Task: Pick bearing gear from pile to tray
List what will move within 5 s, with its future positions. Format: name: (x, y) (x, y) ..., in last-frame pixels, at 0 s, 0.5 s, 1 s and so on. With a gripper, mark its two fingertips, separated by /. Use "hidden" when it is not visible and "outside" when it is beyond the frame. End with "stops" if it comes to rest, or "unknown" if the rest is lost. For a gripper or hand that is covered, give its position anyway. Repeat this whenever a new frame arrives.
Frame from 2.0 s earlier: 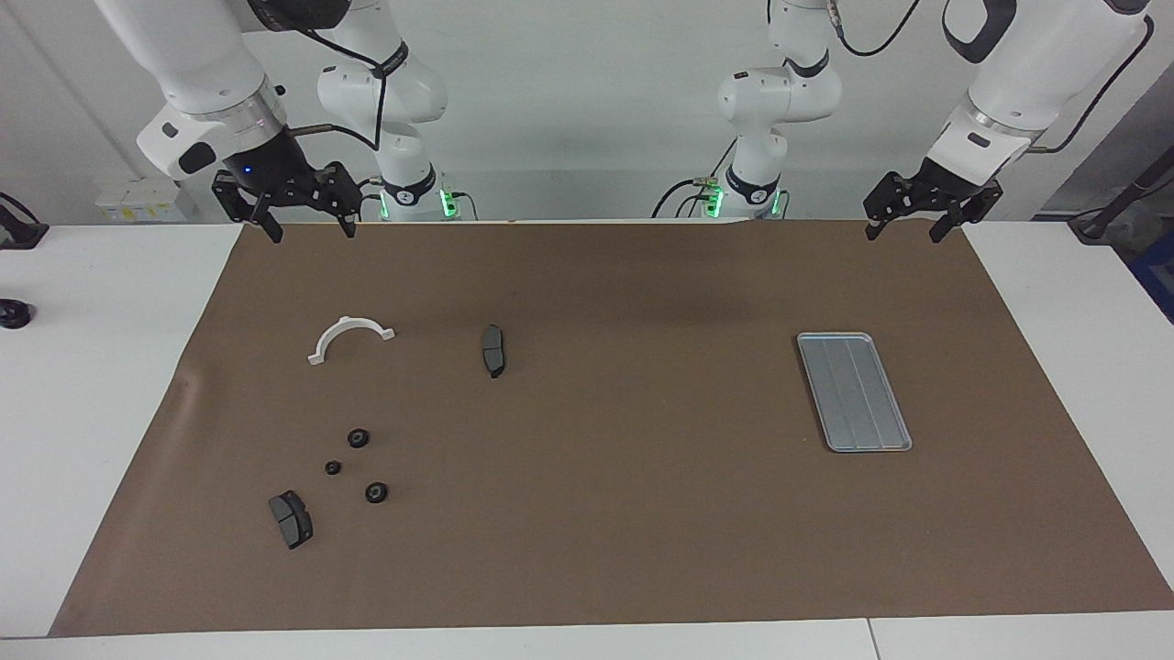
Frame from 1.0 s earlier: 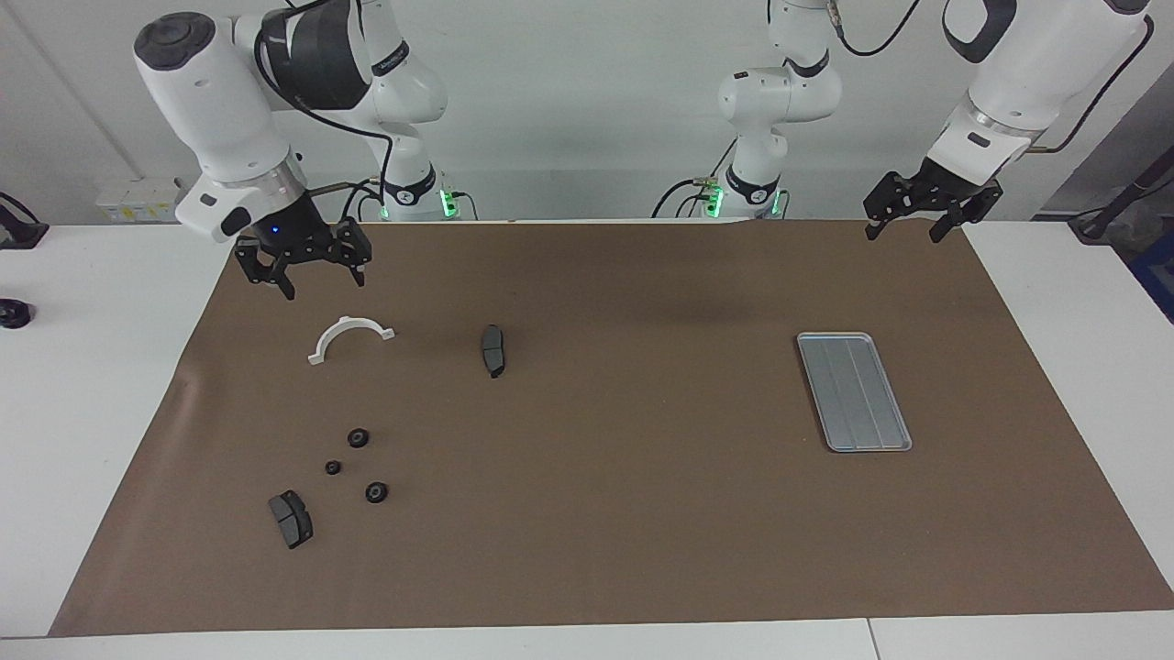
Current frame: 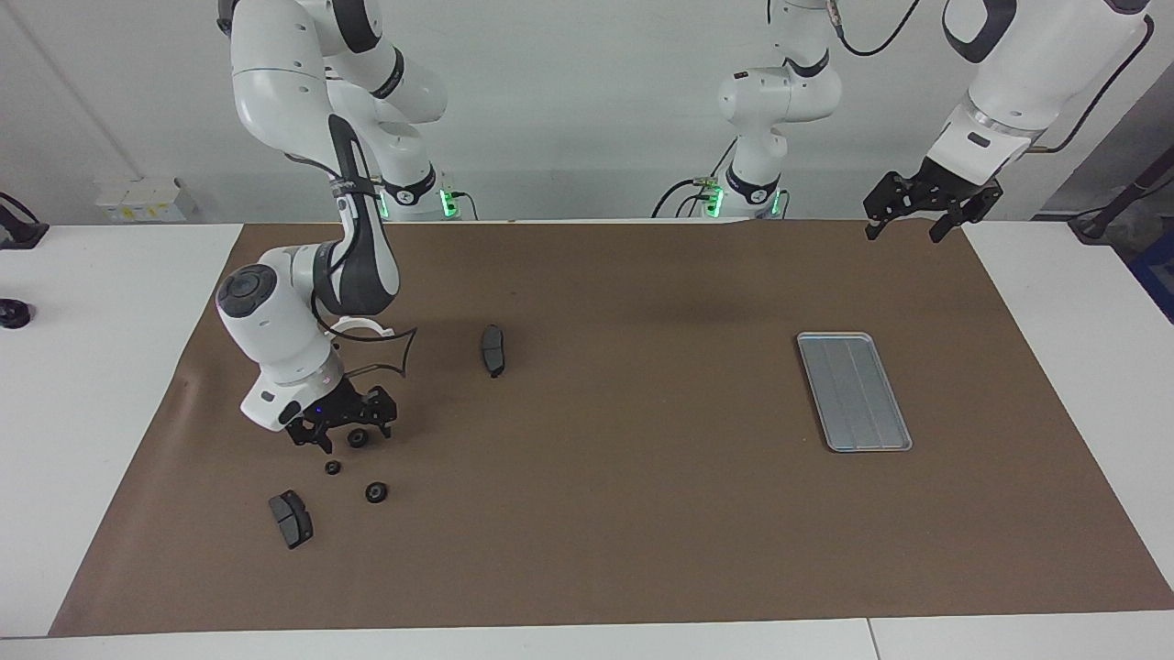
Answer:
black bearing gear: (358, 438) (358, 438) (358, 438) (355, 438) (354, 436) (414, 423) (532, 397) (622, 372) (633, 371) stops
robot's right gripper: (331, 450)/(385, 435) (344, 443)/(386, 431) (338, 441)/(373, 432) (340, 439)/(364, 433) (342, 437)/(361, 432) (388, 428)/(408, 422) (530, 390)/(548, 386) (616, 376)/(633, 370) (628, 373)/(653, 364) (559, 415)/(594, 404) (413, 472)/(451, 459)

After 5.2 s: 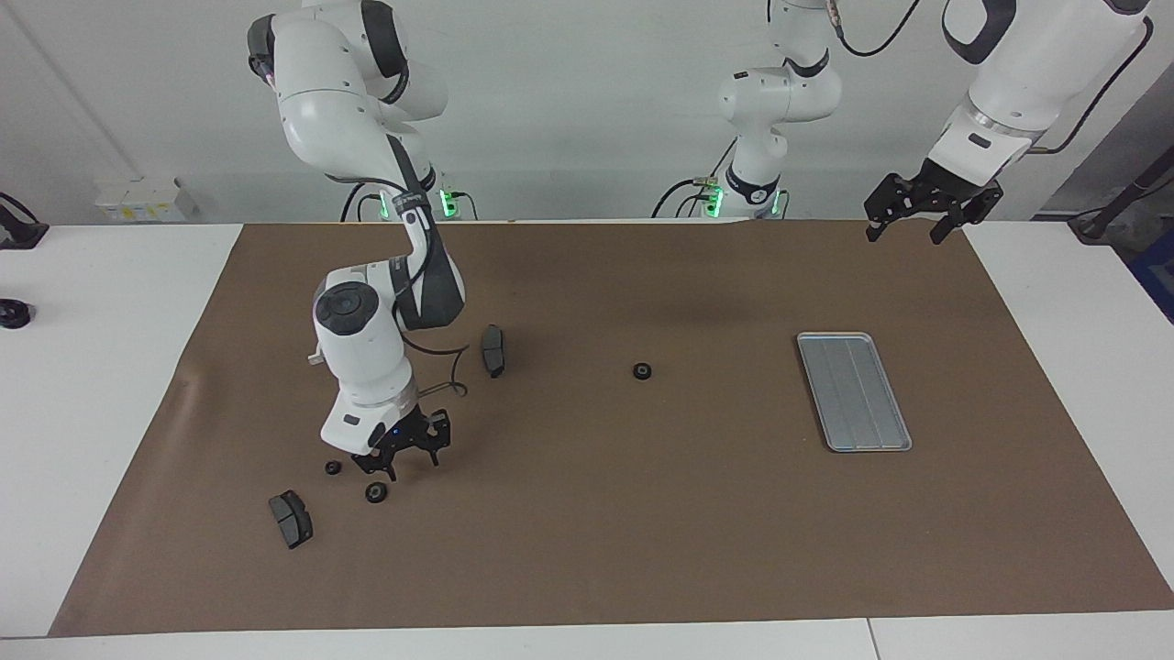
black bearing gear: (642, 370) (642, 370) (642, 370) (642, 370) (642, 370) (642, 370) (643, 370) (658, 369) (778, 368) (872, 368) (840, 367)
black bearing gear: (376, 491) (376, 491) (376, 491) (376, 491) (376, 491) (377, 491) (396, 487) (493, 462) (586, 426) (655, 401) (655, 405)
robot's left gripper: (875, 238)/(935, 239) (778, 301)/(831, 297) (664, 342)/(709, 327) (622, 377)/(663, 359) (627, 380)/(658, 365) (630, 380)/(653, 368) (634, 378)/(649, 370) (645, 376)/(660, 369) (781, 379)/(798, 371) (879, 372)/(894, 366) (826, 366)/(842, 362)
robot's right gripper: (393, 478)/(432, 464) (337, 493)/(378, 479) (344, 493)/(382, 480) (354, 494)/(388, 482) (360, 495)/(388, 485) (365, 494)/(385, 487) (373, 493)/(394, 486) (475, 468)/(494, 462) (590, 425)/(609, 418) (648, 402)/(665, 394) (618, 417)/(650, 404)

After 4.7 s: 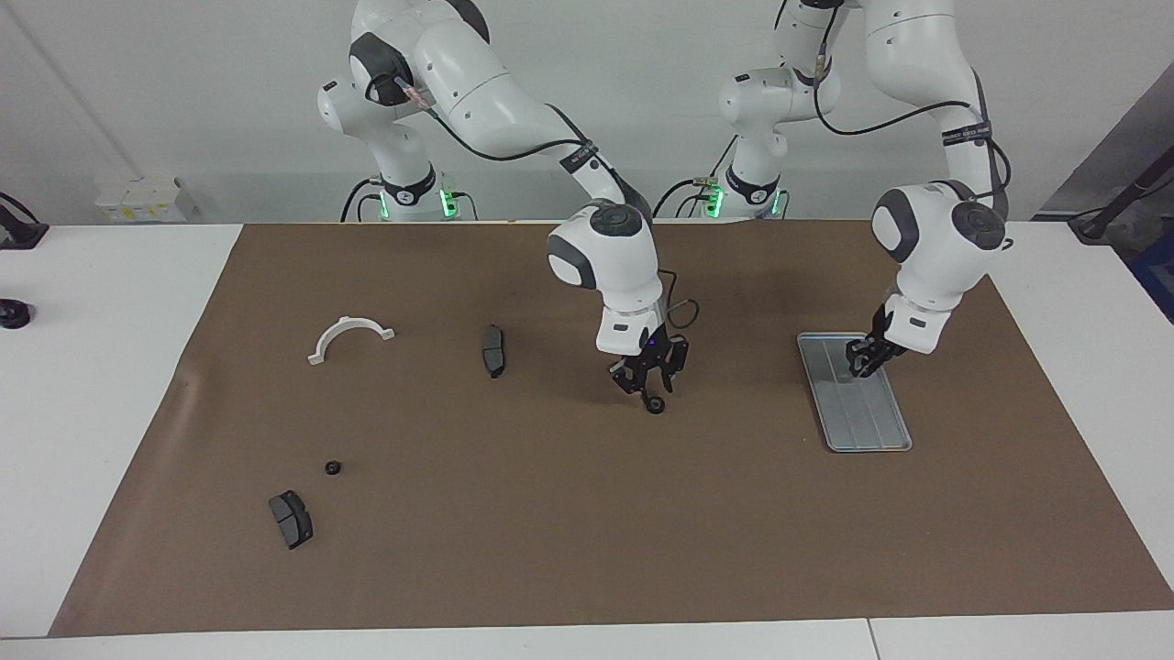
black bearing gear: (860, 368) (830, 367) (831, 368) (831, 368) (831, 368) (831, 368) (831, 368) (831, 368) hidden (831, 368) (831, 368)
black bearing gear: (655, 405) (655, 405) (655, 405) (655, 405) (655, 405) (655, 405) (656, 405) (660, 404) (780, 397) (874, 379) (869, 370)
small black bearing gear: (332, 467) (332, 467) (332, 467) hidden (332, 467) (332, 467) (332, 467) (329, 467) (362, 463) (534, 417) (646, 378)
robot's left gripper: (857, 372)/(872, 367) (825, 368)/(841, 365) (818, 370)/(850, 364) (742, 374)/(786, 362) (637, 398)/(679, 379) (641, 413)/(674, 398) (642, 410)/(666, 399) (651, 408)/(666, 401) (777, 402)/(793, 393) (879, 385)/(895, 380) (861, 371)/(876, 366)
robot's right gripper: (647, 402)/(668, 393) (570, 443)/(604, 430) (426, 496)/(463, 482) (333, 502)/(372, 487) (314, 489)/(350, 477) (308, 477)/(339, 468) (314, 473)/(341, 465) (322, 470)/(336, 466) (348, 467)/(363, 462) (521, 428)/(535, 424) (649, 379)/(661, 374)

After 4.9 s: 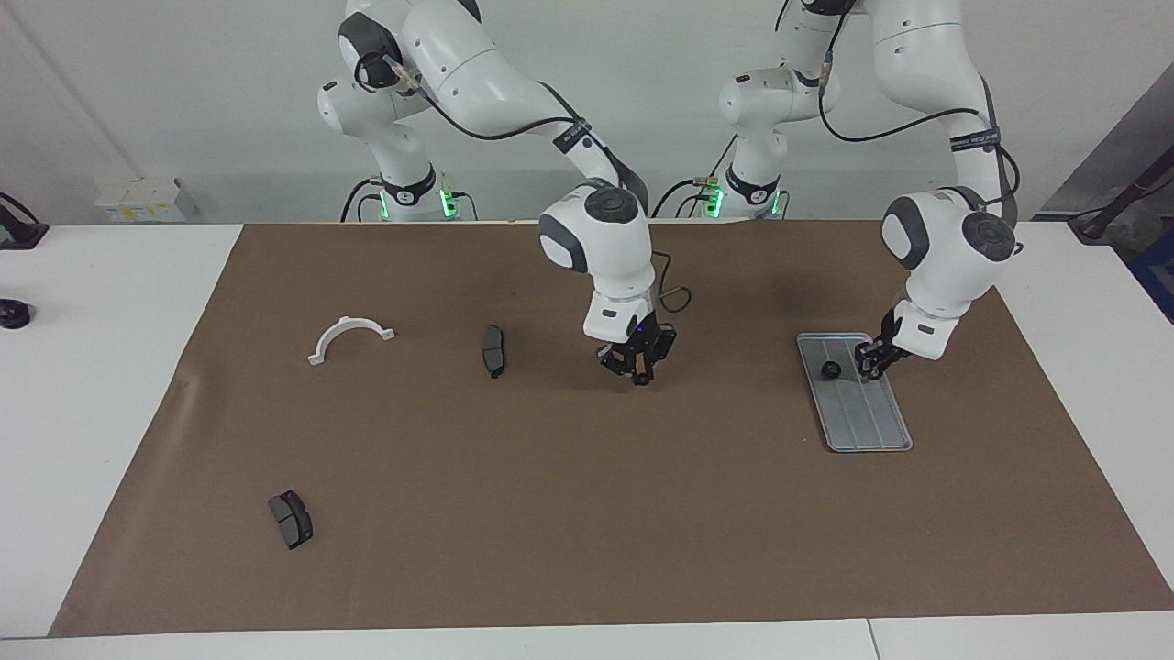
small black bearing gear: (642, 378) (660, 378) (673, 378) (673, 378) (673, 378) (673, 378) (673, 378) (671, 378) (670, 378) (698, 378) (787, 382)
robot's left gripper: (867, 372)/(882, 367) (852, 371)/(883, 361) (835, 379)/(881, 368) (703, 374)/(746, 357) (656, 385)/(694, 369) (664, 385)/(685, 375) (663, 383)/(683, 374) (659, 381)/(677, 373) (663, 380)/(674, 375) (670, 382)/(680, 377) (810, 381)/(822, 377)
robot's right gripper: (634, 385)/(646, 380) (668, 371)/(682, 366) (643, 392)/(668, 383) (513, 386)/(544, 379) (395, 293)/(431, 291) (330, 214)/(374, 217) (311, 207)/(357, 211) (302, 225)/(366, 227) (310, 234)/(375, 233) stops

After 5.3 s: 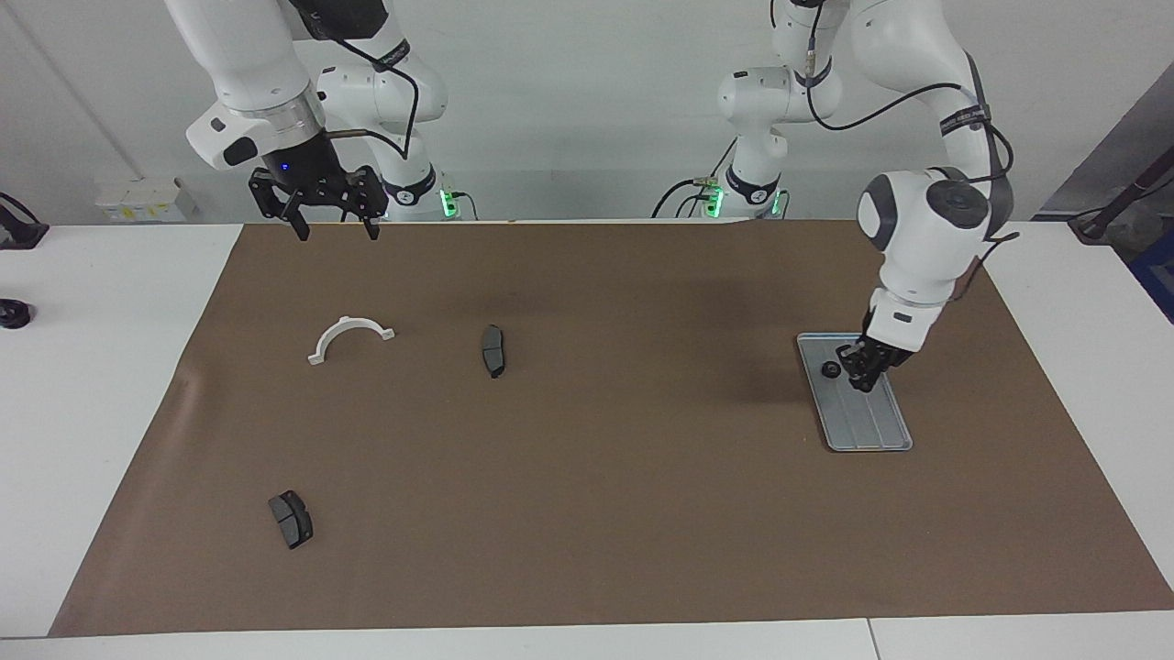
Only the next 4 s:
small black bearing gear: (862, 385) (857, 407) stops
robot's left gripper: (884, 390)/(896, 387) (853, 405)/(865, 403) (846, 406)/(883, 401) (852, 359)/(907, 354) (862, 288)/(923, 285) (873, 253)/(933, 250) (881, 228)/(942, 226) stops
robot's right gripper: (307, 235)/(372, 235) (307, 235)/(372, 235) (306, 237)/(371, 236) (294, 243)/(359, 243) (269, 259)/(337, 260) stops

